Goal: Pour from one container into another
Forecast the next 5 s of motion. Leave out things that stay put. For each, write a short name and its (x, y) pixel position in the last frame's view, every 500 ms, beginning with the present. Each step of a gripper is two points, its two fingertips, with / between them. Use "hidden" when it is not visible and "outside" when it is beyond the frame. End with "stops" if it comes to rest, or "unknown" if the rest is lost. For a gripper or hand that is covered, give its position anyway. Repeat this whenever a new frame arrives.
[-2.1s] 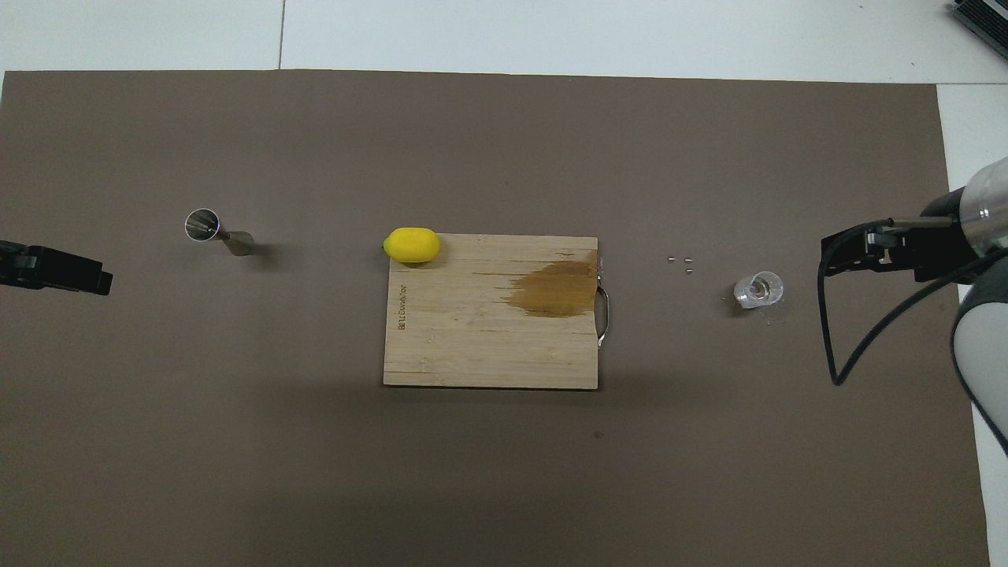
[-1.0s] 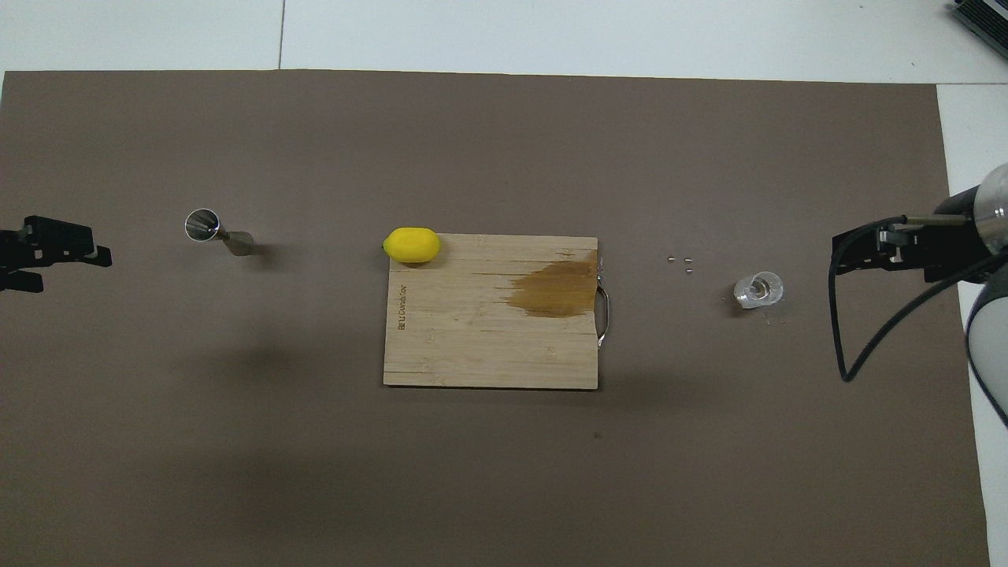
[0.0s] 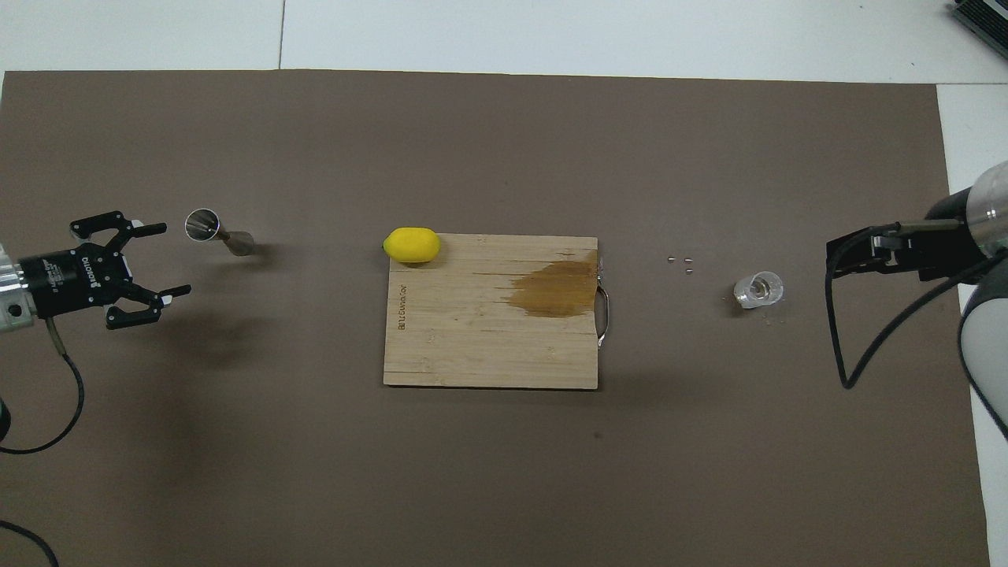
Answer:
metal jigger: (219, 232) (219, 232) (219, 232) (220, 229) (220, 227) (283, 218) (410, 219) (478, 224) (513, 238) (537, 258) (550, 273)
robot's left gripper: (162, 229)/(185, 286) (189, 216)/(215, 262) (192, 207)/(220, 250) (193, 203)/(218, 240) (202, 207)/(218, 230) (248, 177)/(259, 206) (406, 191)/(416, 223) (489, 210)/(503, 240) (515, 220)/(532, 248) (540, 242)/(556, 269) (549, 254)/(564, 281)
robot's right gripper: (920, 271)/(833, 269) (919, 272)/(832, 270) (918, 273)/(831, 271) (917, 273)/(831, 271) (917, 273)/(831, 271) (917, 273)/(831, 271) (916, 274)/(831, 256) (886, 283)/(826, 233) (838, 288)/(805, 231) (797, 303)/(778, 247) (788, 316)/(774, 262)

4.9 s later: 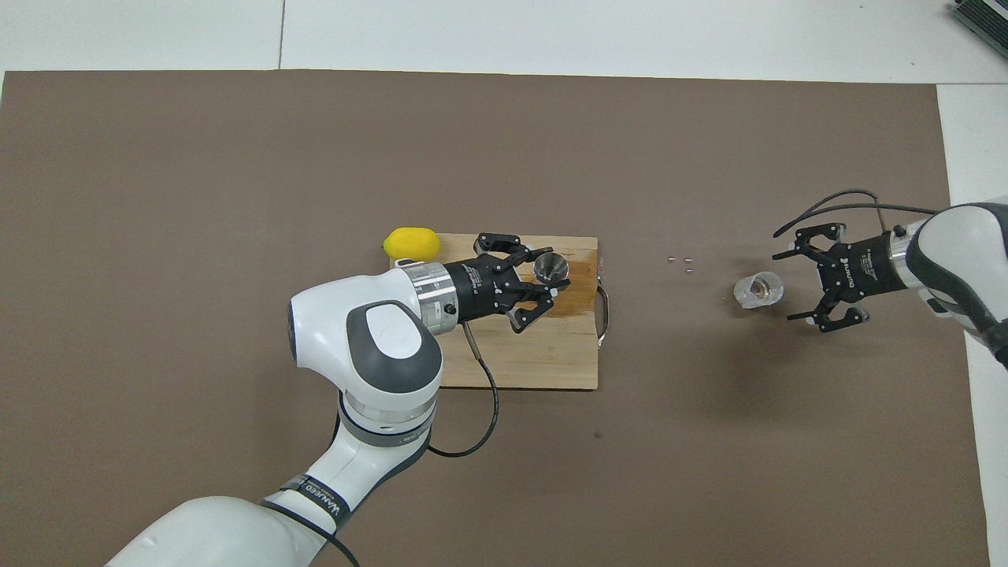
small clear glass: (758, 290) (758, 290) (758, 290) (758, 292) (762, 288) (748, 263) (692, 242) (649, 222) (609, 239) (590, 250) (582, 257)
robot's left gripper: (549, 254)/(564, 281) (548, 253)/(563, 280) (545, 254)/(561, 283) (544, 250)/(571, 302) (488, 188)/(517, 251) (330, 105)/(361, 175) (211, 67)/(234, 146) (114, 119)/(90, 188) (124, 200)/(54, 221) (98, 283)/(8, 279) (92, 296)/outside
robot's right gripper: (790, 316)/(775, 261) (778, 315)/(766, 262) (767, 318)/(757, 266) (758, 319)/(750, 274) (756, 307)/(751, 279) (742, 282)/(739, 252) (684, 263)/(684, 232) (649, 247)/(650, 215) (609, 262)/(603, 229) (599, 268)/(588, 235) (597, 270)/(583, 239)

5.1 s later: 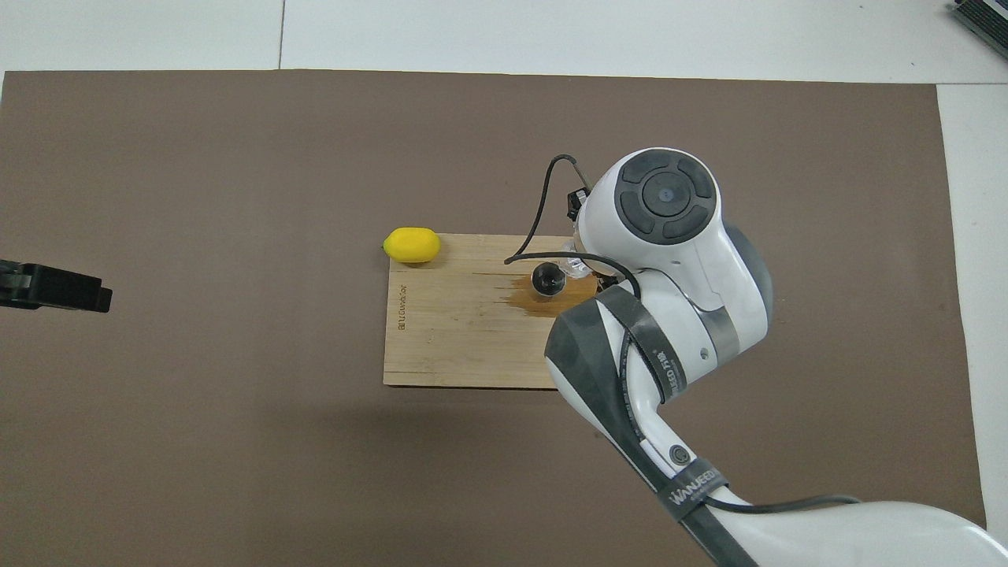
small clear glass: (581, 258) hidden hidden hidden hidden hidden hidden hidden (584, 257) (625, 263) (669, 270)
robot's left gripper: (101, 299)/(8, 292) (138, 300)/(49, 290) (136, 300)/(49, 291) (118, 283)/(30, 277) (129, 284)/(42, 277) stops
robot's right gripper: (600, 268)/(585, 237) (597, 268)/(579, 238) (595, 266)/(575, 238) (595, 264)/(573, 237) (594, 264)/(572, 237) (588, 271)/(568, 243) (588, 275)/(570, 245) (586, 277)/(570, 247) (602, 271)/(589, 240) (650, 263)/(643, 232) (699, 274)/(697, 244)

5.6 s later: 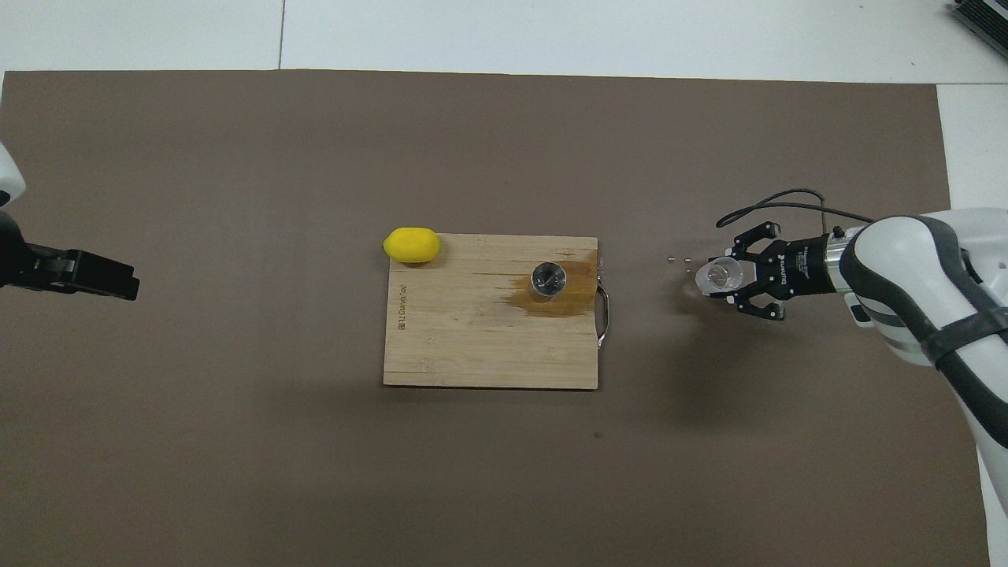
small clear glass: (718, 277) (713, 288) (715, 296) stops
robot's right gripper: (712, 295)/(711, 266) (705, 309)/(702, 280) (715, 312)/(712, 283) (717, 319)/(714, 283) (748, 327)/(743, 274) (809, 323)/(781, 273) (810, 306)/(756, 281) (855, 271)/(781, 265) (902, 251)/(819, 245) (899, 260)/(816, 259) (909, 254)/(822, 257)

